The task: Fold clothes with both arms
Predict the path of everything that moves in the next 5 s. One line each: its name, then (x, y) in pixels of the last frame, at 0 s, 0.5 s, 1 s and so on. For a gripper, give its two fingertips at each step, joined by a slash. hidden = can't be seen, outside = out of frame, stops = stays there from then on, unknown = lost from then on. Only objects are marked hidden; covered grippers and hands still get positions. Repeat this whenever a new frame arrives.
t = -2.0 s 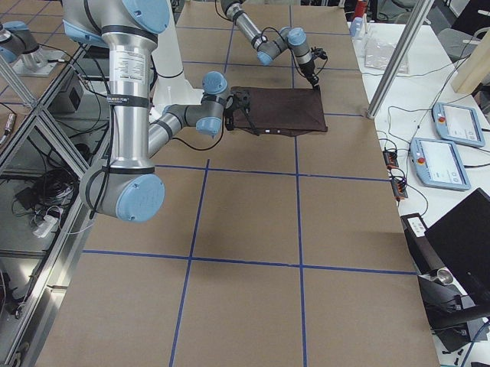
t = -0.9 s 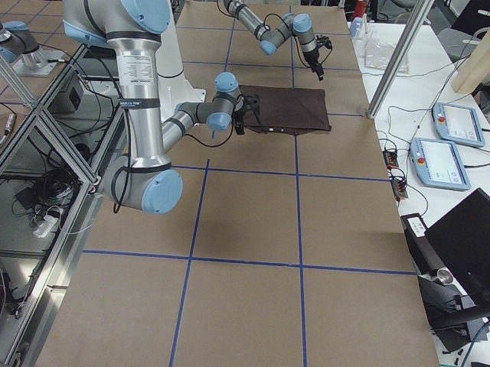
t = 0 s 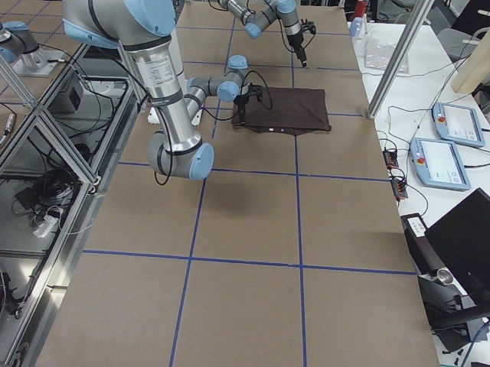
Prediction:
robot's left gripper: (298, 60)/(303, 68) (298, 60)/(302, 68) (298, 60)/(302, 68) (297, 61)/(302, 69) (297, 61)/(302, 69) (294, 63)/(298, 70) (257, 72)/(263, 78) (235, 83)/(242, 90) (235, 86)/(241, 92) (236, 87)/(241, 92) (239, 90)/(239, 90)
robot's right gripper: (242, 113)/(243, 125) (238, 117)/(239, 128) (238, 121)/(239, 132) (239, 124)/(241, 134) (243, 132)/(244, 142) (249, 123)/(252, 134) (252, 107)/(254, 119) (252, 102)/(254, 115) stops

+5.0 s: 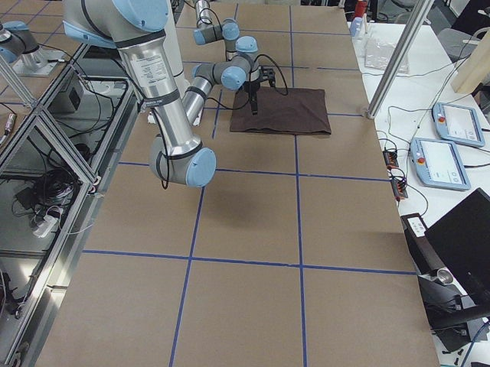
robot's right gripper: (252, 101)/(255, 114) (249, 101)/(247, 115) (246, 107)/(238, 119) (242, 115)/(233, 126) (241, 120)/(232, 131) (241, 122)/(232, 132) (240, 123)/(234, 130) (241, 122)/(238, 126) (241, 122)/(240, 123) (242, 118)/(242, 119) (239, 117)/(239, 118)

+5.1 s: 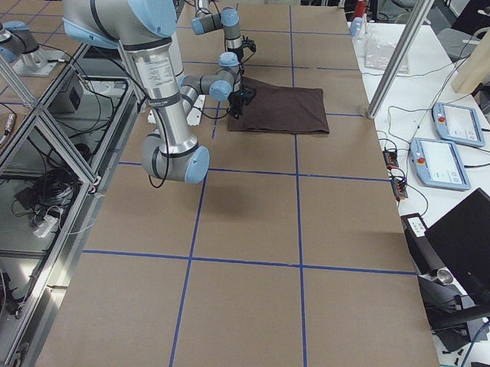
robot's right gripper: (239, 116)/(238, 118) (241, 110)/(232, 120) (241, 114)/(230, 123) (238, 116)/(226, 125) (237, 117)/(225, 126) (236, 119)/(227, 125) (237, 119)/(229, 125) (237, 120)/(232, 124) (237, 119)/(233, 122) stops

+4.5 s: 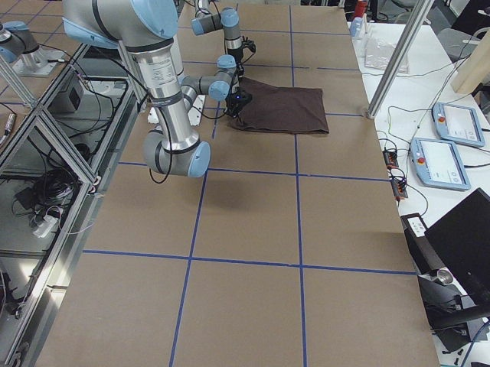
dark brown shirt: (277, 108) (271, 107) (266, 105) (269, 105) (273, 104) (277, 103) (280, 105) stops
robot's left gripper: (239, 82)/(239, 82) (238, 81)/(238, 81) (224, 79)/(225, 79) (224, 76)/(224, 76) (245, 68)/(245, 68) (267, 72)/(268, 72) (294, 74)/(297, 77) (304, 65)/(311, 72) (302, 48)/(305, 56) (300, 4)/(297, 13) outside
robot's right gripper: (236, 119)/(236, 120) (235, 119)/(234, 120) (226, 113)/(225, 113) (234, 109)/(234, 109) (257, 102)/(256, 102) (274, 102)/(274, 102) (301, 109)/(299, 111) (318, 108)/(311, 118) (317, 109)/(314, 121) (312, 143)/(315, 160) (298, 177)/(303, 198)

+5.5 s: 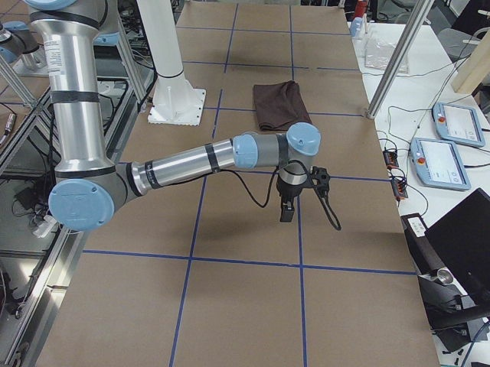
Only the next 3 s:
robot's right gripper: (283, 195)/(285, 218) (277, 217)/(276, 244) (274, 224)/(272, 252) (275, 235)/(273, 263) (277, 240)/(276, 269) stops

